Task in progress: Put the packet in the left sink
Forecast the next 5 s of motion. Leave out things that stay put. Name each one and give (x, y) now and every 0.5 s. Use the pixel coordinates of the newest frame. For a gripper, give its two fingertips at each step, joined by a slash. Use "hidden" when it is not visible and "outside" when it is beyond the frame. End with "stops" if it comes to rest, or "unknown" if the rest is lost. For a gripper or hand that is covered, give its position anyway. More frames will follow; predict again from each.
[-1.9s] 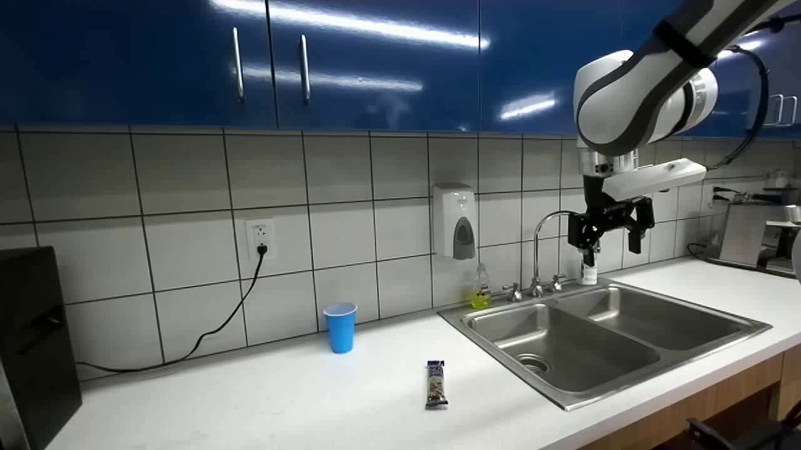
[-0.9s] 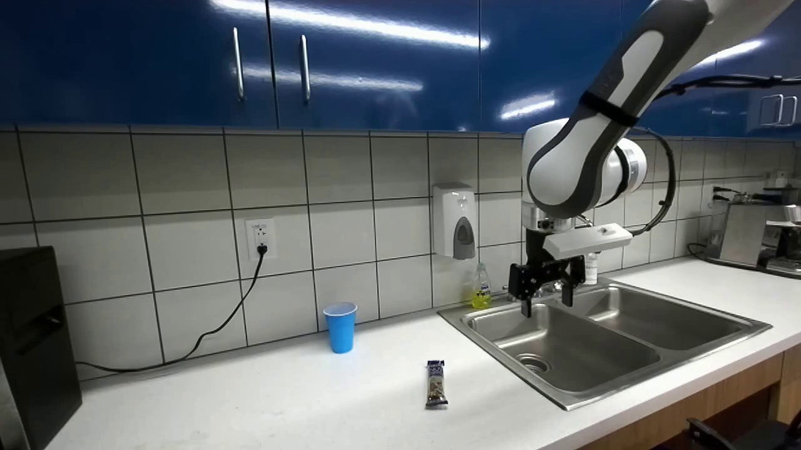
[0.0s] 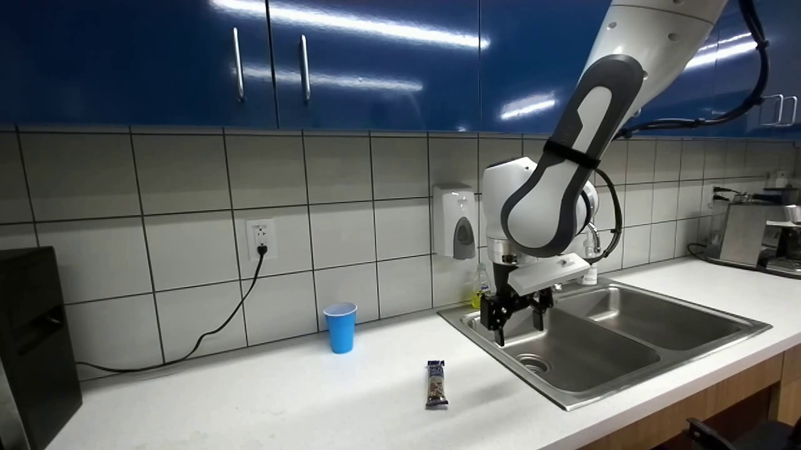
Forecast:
gripper: (535, 328)/(501, 343) (534, 332)/(500, 345) (512, 345)/(477, 357) (483, 352)/(449, 364) (468, 358)/(434, 371) (463, 367)/(428, 378) (461, 370)/(425, 378) (458, 371)/(421, 377) stops

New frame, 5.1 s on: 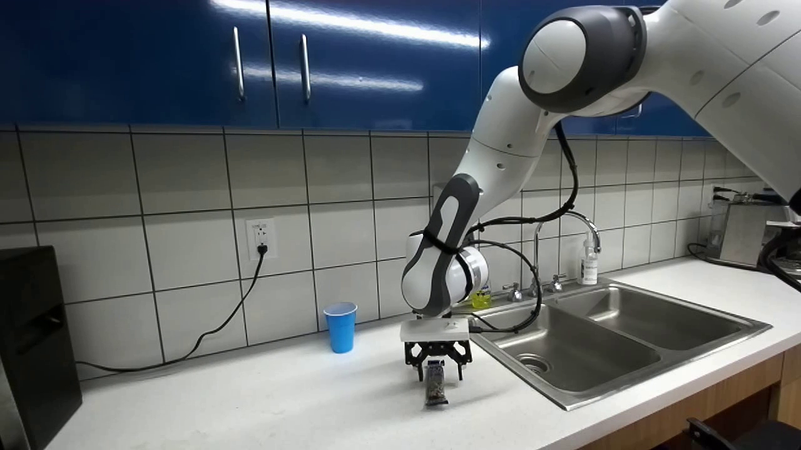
snack bar packet: (436, 384) (436, 382) (437, 381) (439, 372) (442, 354) (453, 344) (474, 341) (499, 337) (532, 330) (568, 321) (571, 320)
gripper: (459, 376)/(423, 379) (451, 380)/(431, 382) (446, 380)/(433, 381) (447, 373)/(435, 373) (449, 352)/(436, 353) (460, 343)/(447, 344) (476, 336)/(464, 339) (495, 332)/(484, 336) (531, 325)/(519, 328) (572, 315)/(560, 318) (580, 307)/(569, 309)

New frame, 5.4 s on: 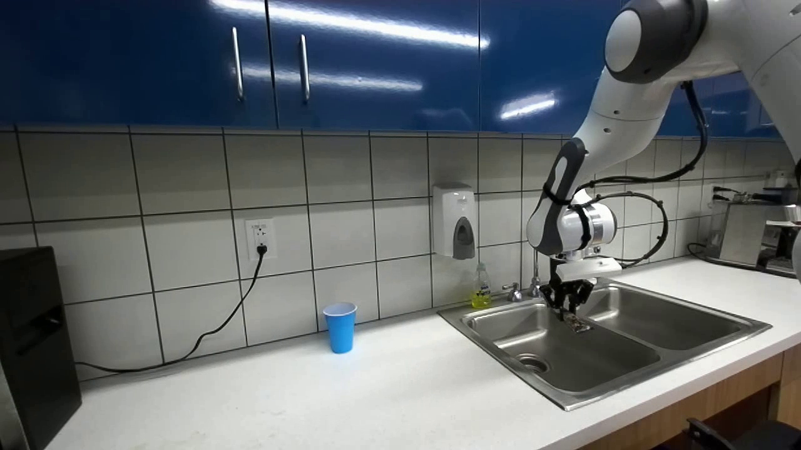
snack bar packet: (573, 320) (568, 340) (565, 360) (563, 375) (561, 381) stops
gripper: (572, 317)/(562, 319) (567, 337)/(557, 340) (564, 356)/(554, 359) (565, 373)/(555, 375) (564, 379)/(554, 382) (563, 386)/(553, 388) (564, 388)/(551, 391) (569, 381)/(542, 389) (569, 367)/(541, 375) (574, 343)/(545, 350) (584, 320)/(554, 328)

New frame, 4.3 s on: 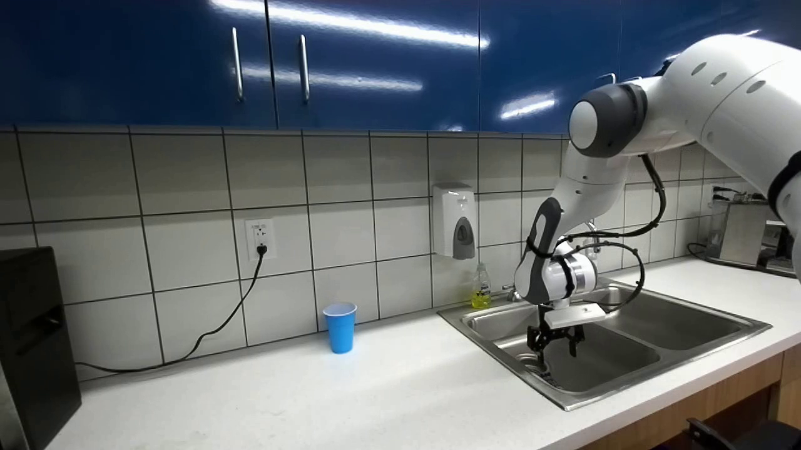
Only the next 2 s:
gripper: (572, 355)/(543, 362) (580, 329)/(550, 336) (581, 313)/(551, 324) (550, 321)/(525, 338) (522, 334)/(498, 356)

